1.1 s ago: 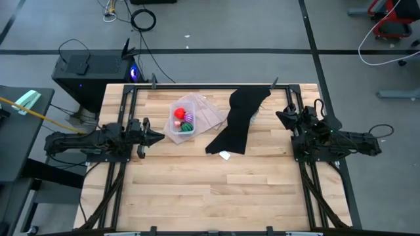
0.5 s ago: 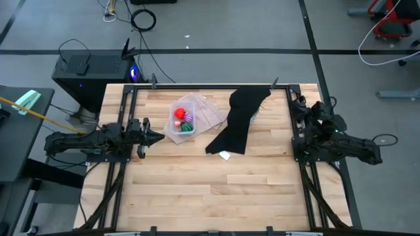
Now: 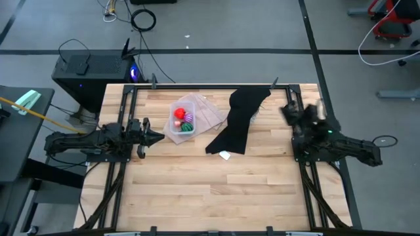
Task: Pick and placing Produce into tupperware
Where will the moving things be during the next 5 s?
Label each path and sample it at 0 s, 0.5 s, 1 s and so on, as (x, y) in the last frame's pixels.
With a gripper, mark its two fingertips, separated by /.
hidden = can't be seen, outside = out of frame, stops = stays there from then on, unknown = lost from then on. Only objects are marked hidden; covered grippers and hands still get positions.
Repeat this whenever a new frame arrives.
robot's right gripper: (282, 106)/(282, 106) (262, 126)/(262, 126) (262, 133)/(262, 133) (261, 140)/(261, 140) stops

